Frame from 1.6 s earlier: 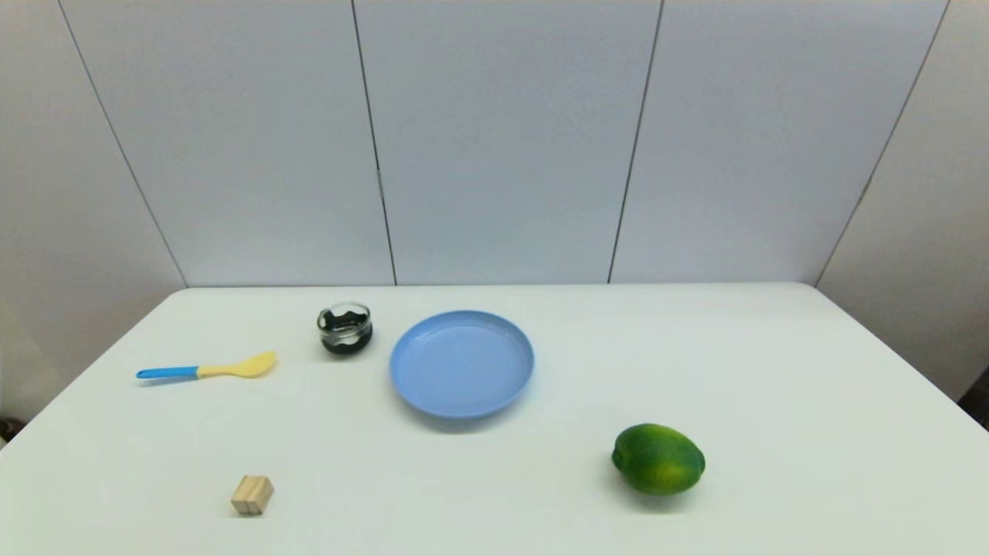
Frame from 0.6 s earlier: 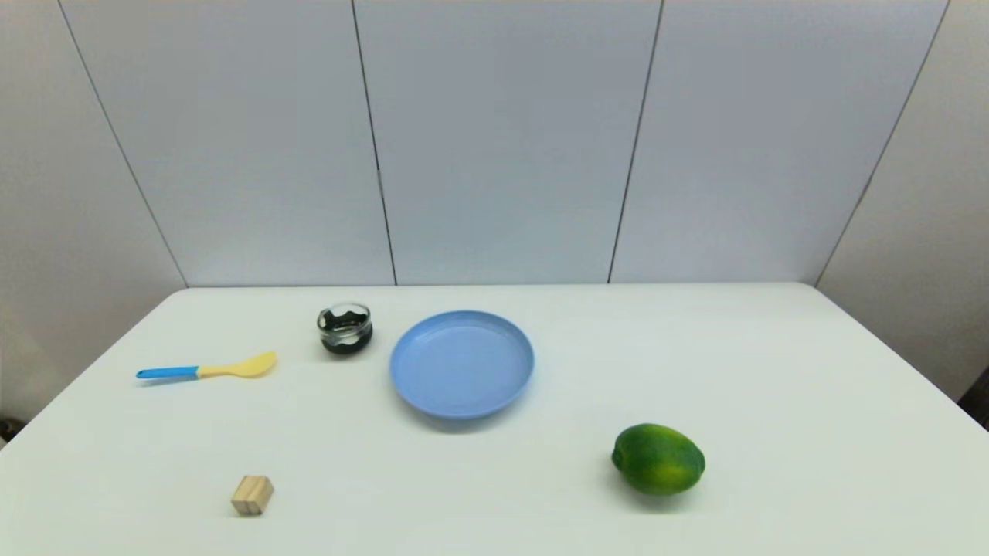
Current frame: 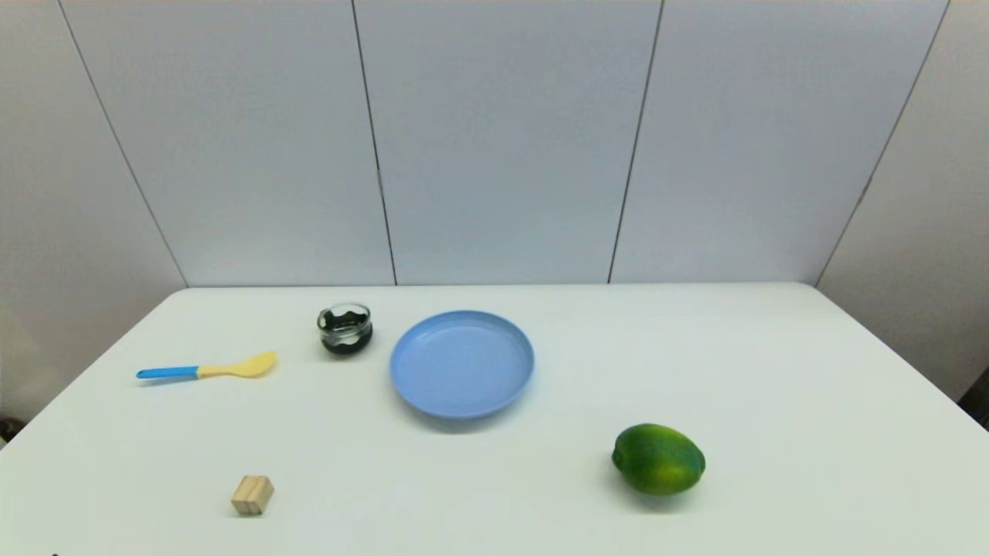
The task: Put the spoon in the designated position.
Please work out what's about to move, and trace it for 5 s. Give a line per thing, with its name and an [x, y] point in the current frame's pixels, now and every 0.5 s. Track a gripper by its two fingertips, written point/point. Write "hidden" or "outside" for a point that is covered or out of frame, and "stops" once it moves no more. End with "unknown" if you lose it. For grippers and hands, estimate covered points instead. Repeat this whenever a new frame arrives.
robot's left gripper: outside outside/[93, 470] [9, 362]/[125, 411] [49, 342]/[151, 399] [101, 334]/[174, 400] [149, 318]/[192, 384] [178, 291]/[205, 352] [158, 296]/[187, 351] [144, 300]/[174, 355] [159, 331]/[181, 388] [170, 331]/[188, 388]

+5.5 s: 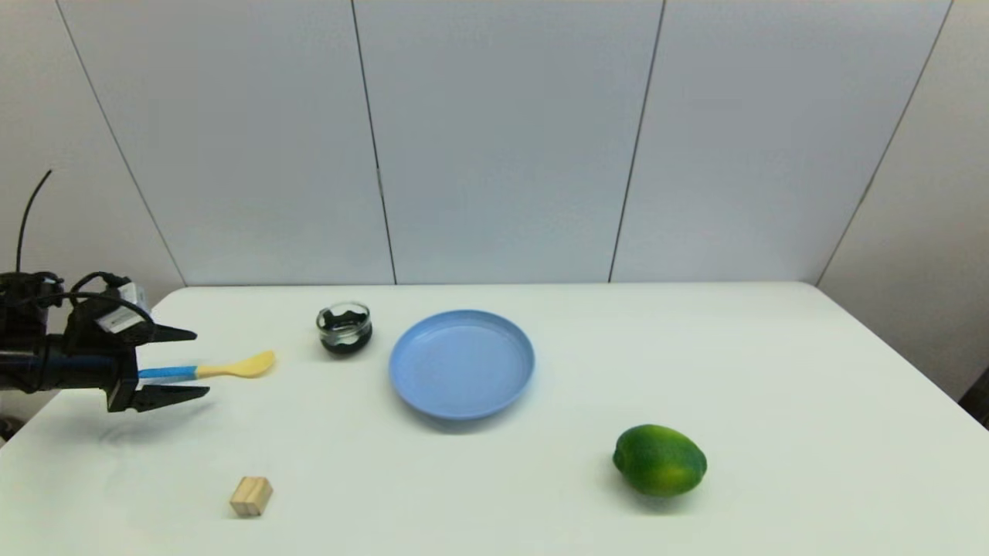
yellow spoon with blue handle: [209, 369] [209, 369] [209, 369] [209, 369] [209, 369] [209, 369] [209, 369] [209, 369] [209, 369] [199, 365] [195, 350]
robot's left gripper: [203, 334]/[214, 385] [203, 344]/[214, 392] [202, 344]/[217, 387] [197, 348]/[211, 389] [189, 351]/[204, 393] [195, 351]/[209, 392] [195, 354]/[209, 395] [198, 364]/[206, 390] [199, 367]/[205, 386] [200, 372]/[201, 377] [197, 367]/[199, 371]

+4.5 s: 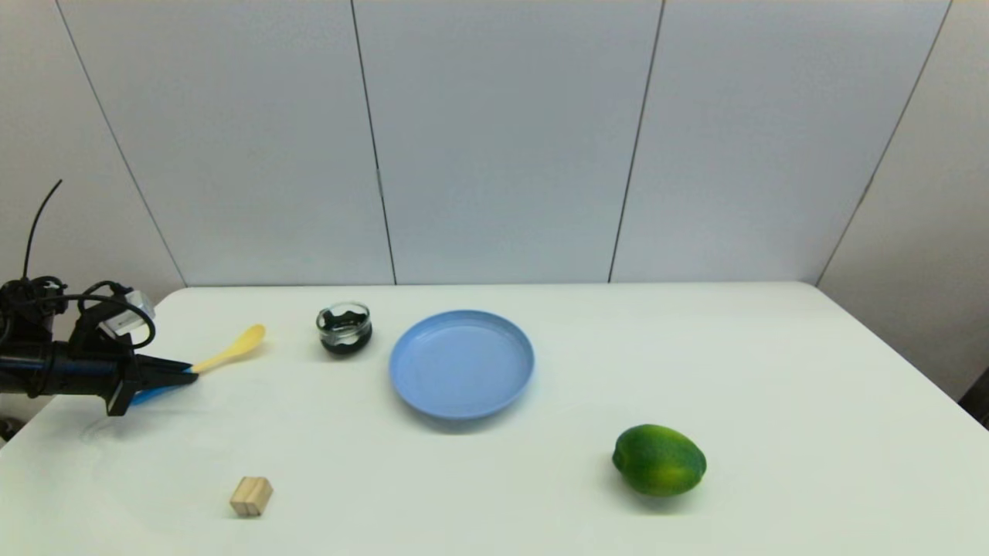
yellow spoon with blue handle: [199, 366] [195, 351] [191, 336] [218, 303] [278, 281] [347, 285] [437, 292] [535, 305] [579, 327] hidden hidden
robot's left gripper: [200, 372]/[201, 376] [198, 368]/[199, 373] [190, 344]/[192, 348] [217, 305]/[219, 309] [277, 280]/[279, 284] [345, 287]/[349, 290] [430, 303]/[438, 305] [555, 308]/[565, 308] [574, 328]/[584, 327] [578, 354]/[586, 353] [595, 357]/[603, 357]

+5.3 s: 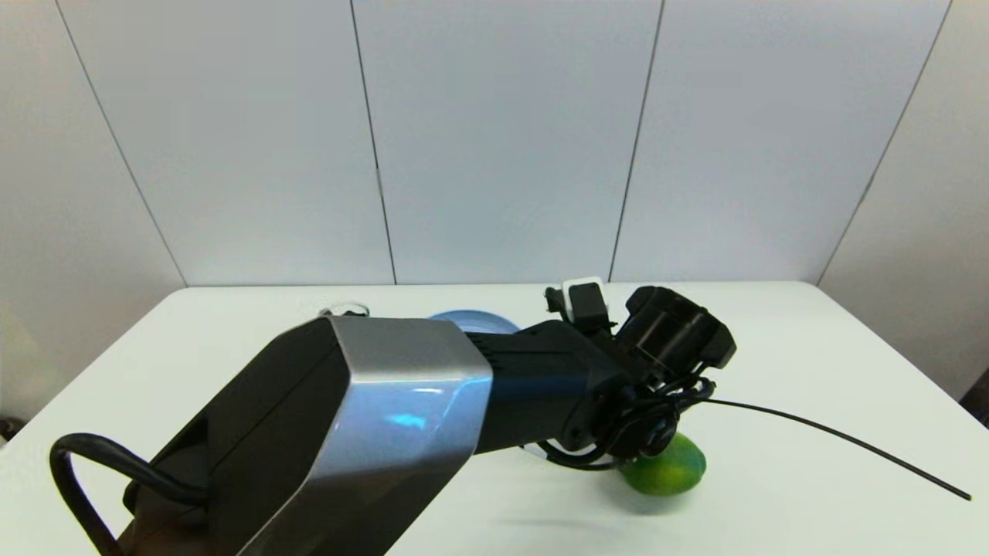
robot's left gripper: [595, 359]/[603, 359] [583, 358]/[590, 358] [576, 359]/[596, 357] [561, 353]/[615, 349] [527, 323]/[602, 322] [363, 269]/[441, 284] [267, 246]/[340, 264] [96, 297]/[183, 344] outside/[45, 542] outside outside

